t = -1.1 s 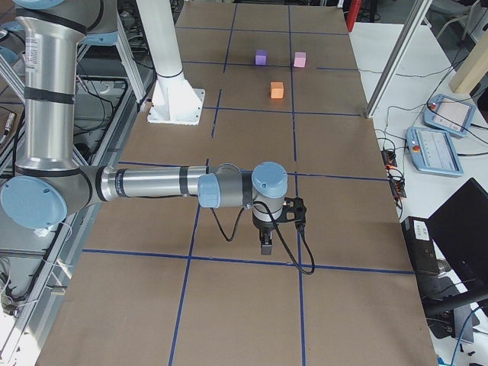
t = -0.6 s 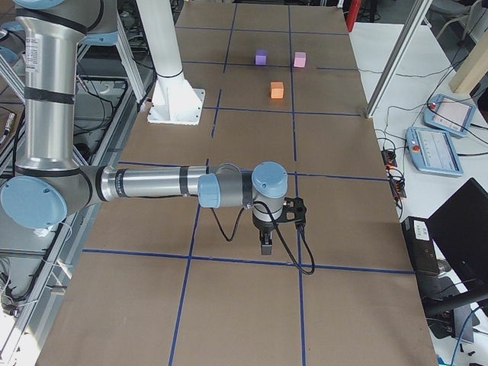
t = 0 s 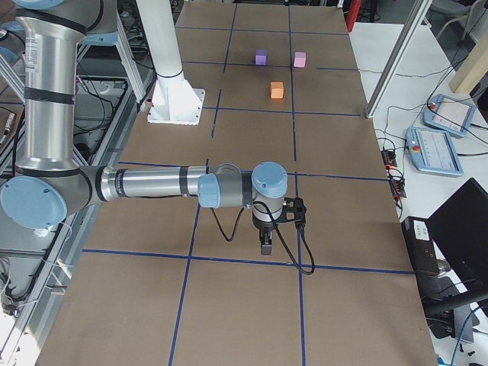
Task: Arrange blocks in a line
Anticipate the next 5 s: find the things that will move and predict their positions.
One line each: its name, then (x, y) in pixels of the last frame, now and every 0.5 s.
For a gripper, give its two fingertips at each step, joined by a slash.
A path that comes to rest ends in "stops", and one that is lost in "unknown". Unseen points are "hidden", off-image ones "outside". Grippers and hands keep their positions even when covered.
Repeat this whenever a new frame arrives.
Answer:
orange block: (277, 90) (277, 90) (277, 90) (277, 90) (277, 88) (278, 85) (278, 82) (279, 75) (280, 66) (281, 58) (281, 58)
right gripper: outside outside (286, 63)/(285, 57) (282, 80)/(281, 74) (281, 86)/(279, 80) (280, 85)/(279, 79) (279, 85)/(278, 79) (279, 79)/(279, 73) (280, 70)/(281, 64) (281, 60)/(283, 55) (288, 46)/(289, 41)

